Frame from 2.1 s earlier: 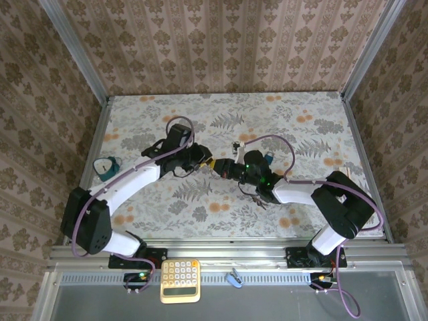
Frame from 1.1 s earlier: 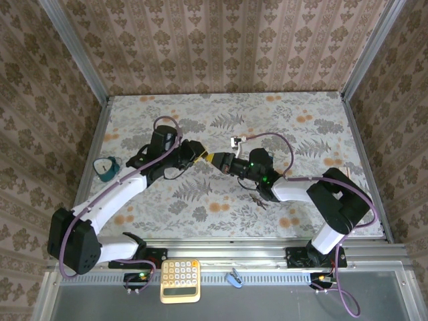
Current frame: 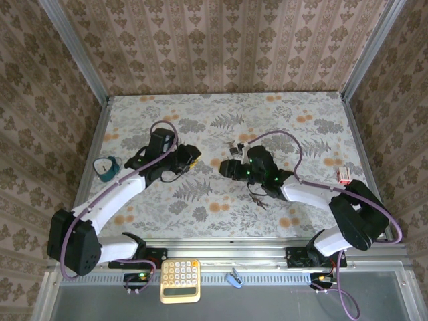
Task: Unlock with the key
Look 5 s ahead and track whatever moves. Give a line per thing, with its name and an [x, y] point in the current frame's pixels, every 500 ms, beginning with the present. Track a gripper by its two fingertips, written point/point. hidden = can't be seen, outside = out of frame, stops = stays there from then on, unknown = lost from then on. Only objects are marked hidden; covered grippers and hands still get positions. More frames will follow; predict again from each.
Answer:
black padlock with key: [233, 151] [233, 151] [233, 151] [227, 156] [213, 167] [197, 181] [197, 182] [197, 182] hidden hidden hidden
robot's left gripper: [196, 159]/[200, 155] [191, 170]/[196, 164] [188, 175]/[194, 168] [187, 176]/[193, 169] [184, 177]/[190, 170] [181, 180]/[187, 173] [181, 187]/[186, 182] [190, 175]/[196, 171] [196, 171]/[202, 167] [189, 167]/[198, 162] [210, 180]/[218, 179]
robot's right gripper: [219, 166]/[226, 167] [229, 144]/[239, 146] [229, 145]/[239, 147] [227, 147]/[234, 148] [213, 159]/[218, 159] [196, 176]/[201, 176] [209, 172]/[214, 172] [228, 177]/[234, 178] [240, 172]/[246, 173] [251, 171]/[259, 173] [261, 183]/[267, 184]

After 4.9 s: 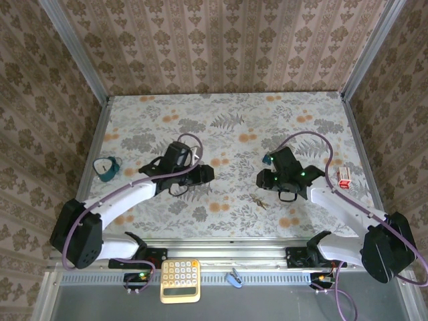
bunch of metal keys: [258, 201] [258, 201] [259, 201] [259, 201] [256, 199] [252, 195] [247, 188] [230, 162] stops
robot's left gripper: [205, 177]/[214, 175] [217, 185]/[226, 185] [217, 185]/[225, 185] [217, 185]/[225, 185] [216, 186]/[225, 186] [214, 184]/[222, 184] [209, 171]/[218, 170] [219, 161]/[224, 163] [229, 160]/[231, 163] [229, 161]/[231, 162] [228, 165]/[229, 165]
robot's right gripper: [259, 181]/[266, 182] [259, 198]/[265, 198] [257, 202]/[263, 201] [256, 195]/[263, 195] [257, 194]/[258, 194] [251, 189]/[251, 189] [241, 175]/[242, 174] [233, 159]/[233, 159] stops

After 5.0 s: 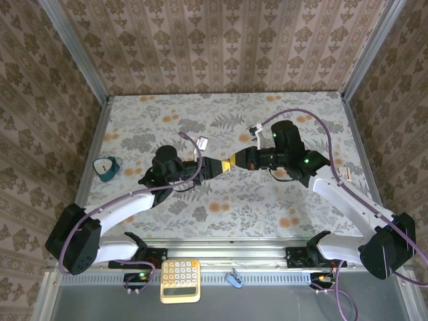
bunch of metal keys: [229, 162] [229, 163] [229, 164] [230, 166] [231, 167] [230, 169] [230, 163] [227, 156] [219, 153] stops
robot's left gripper: [228, 164]/[229, 165] [226, 166]/[226, 166] [224, 165]/[224, 165] [225, 172]/[226, 172] [229, 170]/[229, 170] [228, 170]/[229, 170] [208, 161]/[211, 160] [205, 156]/[209, 155] [209, 154]/[213, 152] [213, 153]/[215, 152] [214, 153]/[214, 153]
robot's right gripper: [231, 160]/[231, 160] [231, 160]/[232, 160] [237, 160]/[242, 161] [233, 162]/[237, 163] [231, 161]/[232, 162] [232, 164]/[232, 164] [234, 158]/[234, 158] [229, 152]/[229, 152] [223, 147]/[223, 147] stops

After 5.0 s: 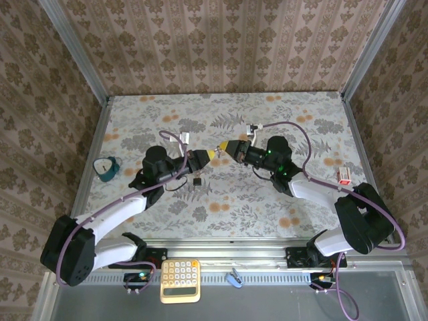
bunch of metal keys: [218, 150] [217, 154] [223, 166] [225, 168] [225, 167] [225, 165] [227, 161] [227, 162] [227, 162] [230, 164] [261, 162]
robot's left gripper: [214, 153]/[214, 153] [211, 157]/[211, 156] [219, 169]/[219, 169] [221, 168]/[221, 168] [221, 168]/[221, 168] [215, 161]/[218, 159] [222, 156]/[224, 155] [223, 155]/[223, 155] [224, 156]/[224, 156] [220, 158]/[224, 156] [221, 160]/[229, 158]
robot's right gripper: [221, 145]/[221, 146] [231, 153]/[237, 155] [228, 158]/[231, 160] [226, 164]/[227, 164] [227, 166]/[228, 166] [229, 162]/[229, 162] [228, 158]/[228, 158] [228, 157]/[228, 158] [228, 158]/[228, 158] [231, 160]/[231, 160] [266, 157]/[266, 157]

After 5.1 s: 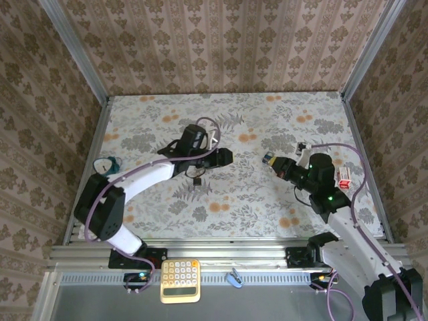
blue padlock: [268, 159] hidden hidden hidden hidden hidden [229, 172] [229, 172] [230, 172] [230, 172] [221, 171]
bunch of metal keys: [268, 162] [284, 170] [294, 176] [294, 177] [294, 177] [292, 178] [289, 178] [289, 179] [289, 179] [288, 181] [277, 182]
robot's left gripper: [224, 161]/[233, 159] [245, 155]/[259, 156] [257, 153]/[273, 158] [260, 153]/[274, 159] [261, 155]/[268, 158] [233, 161]/[240, 163] [225, 169]/[235, 171] [222, 173]/[235, 174] [223, 173]/[235, 174] [227, 174]/[235, 174] [223, 173]/[230, 173]
robot's right gripper: [271, 160]/[272, 160] [295, 169]/[296, 169] [299, 175]/[300, 176] [299, 176]/[299, 176] [299, 176]/[300, 176] [296, 177]/[297, 178] [294, 176]/[294, 176] [292, 178]/[293, 178] [292, 177]/[293, 178] [292, 179]/[292, 179] [279, 182]/[279, 182]

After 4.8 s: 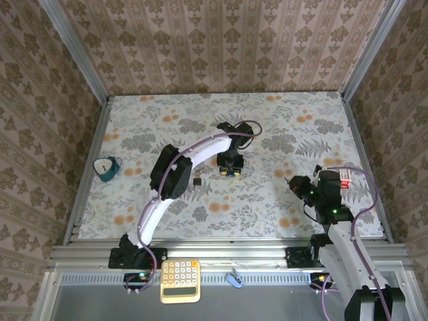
blue padlock: [230, 172] [207, 169] [202, 169] [204, 168] [205, 167] [206, 165] [207, 165] [208, 164] [209, 164] stops
bunch of metal keys: [287, 182] [263, 183] [243, 175] [227, 173] [222, 174] [218, 176] [218, 174] [219, 173] stops
robot's left gripper: [227, 173]/[234, 174] [206, 170]/[213, 169] [198, 170]/[204, 167] [202, 168]/[208, 164] [202, 168]/[208, 163] [205, 168]/[210, 163] [206, 168]/[211, 163] [207, 167]/[212, 162] [209, 166]/[214, 161] stops
robot's right gripper: [290, 179]/[290, 180] [266, 180]/[267, 180] [247, 173]/[247, 173] [230, 171]/[231, 171] [228, 169]/[228, 169] [222, 174]/[222, 174] [221, 174]/[222, 174] [222, 173]/[223, 173] stops

